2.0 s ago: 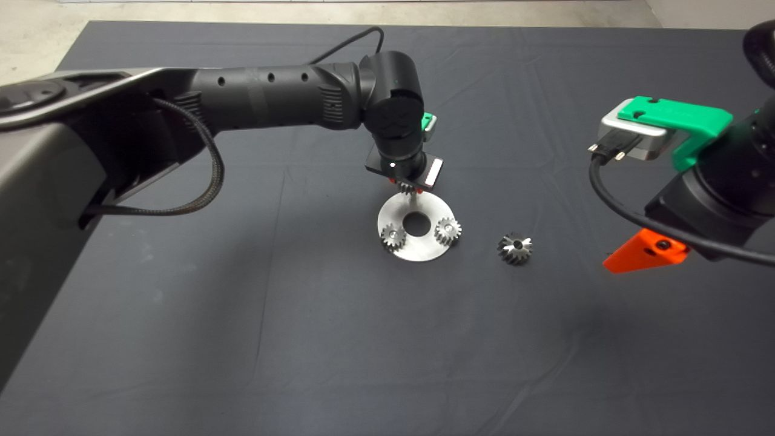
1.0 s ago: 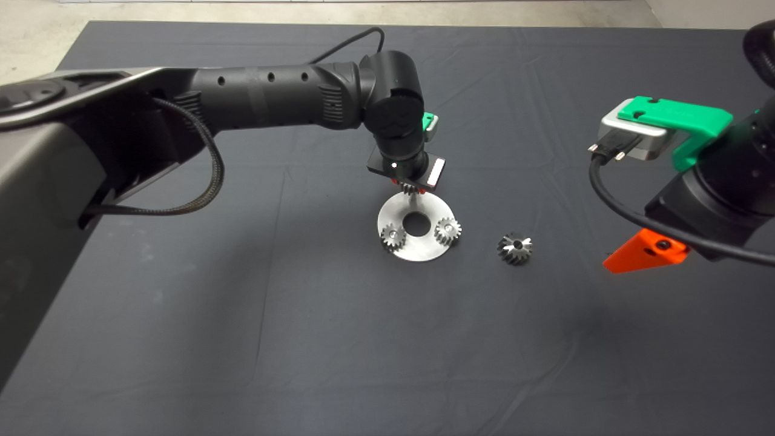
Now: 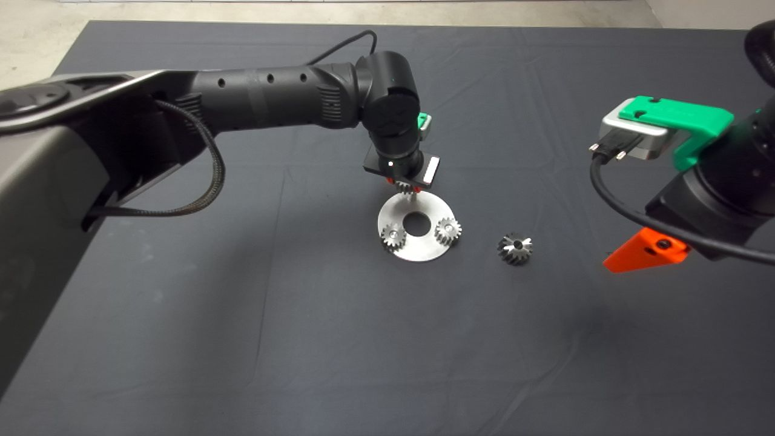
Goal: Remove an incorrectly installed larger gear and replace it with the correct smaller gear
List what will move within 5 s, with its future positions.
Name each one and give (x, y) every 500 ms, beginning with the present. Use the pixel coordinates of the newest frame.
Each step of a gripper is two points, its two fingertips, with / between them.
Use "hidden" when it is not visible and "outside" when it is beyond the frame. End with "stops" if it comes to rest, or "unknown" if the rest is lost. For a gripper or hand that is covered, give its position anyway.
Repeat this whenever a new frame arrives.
small silver gear: (404, 183) (405, 183) (409, 186) (411, 185) (410, 185) (409, 189) (408, 190) (406, 150) (411, 160) (411, 174) (412, 181)
robot's left gripper: (400, 184)/(416, 187) (400, 184)/(417, 188) (406, 188)/(422, 192) (408, 187)/(424, 190) (407, 186)/(423, 189) (406, 190)/(422, 194) (404, 191)/(420, 195) (401, 152)/(417, 156) (407, 162)/(423, 167) (405, 175)/(421, 181) (410, 180)/(425, 186)

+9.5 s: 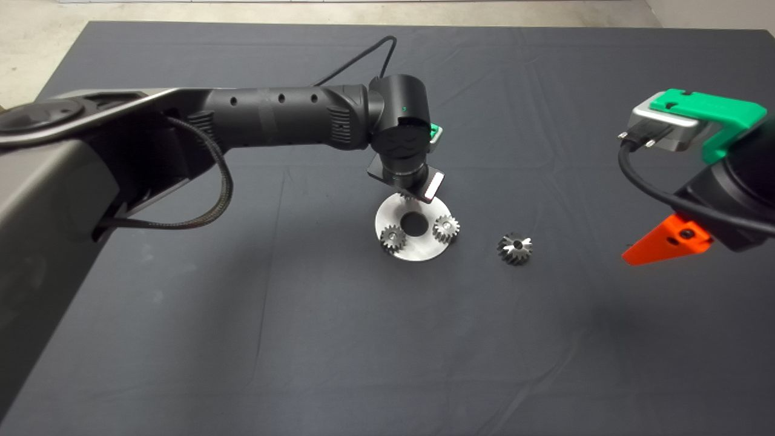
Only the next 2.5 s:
robot's left gripper: (403, 188)/(418, 195) (401, 190)/(416, 196) (400, 191)/(418, 198) (400, 191)/(423, 200) (399, 190)/(426, 202) (395, 174)/(424, 190)

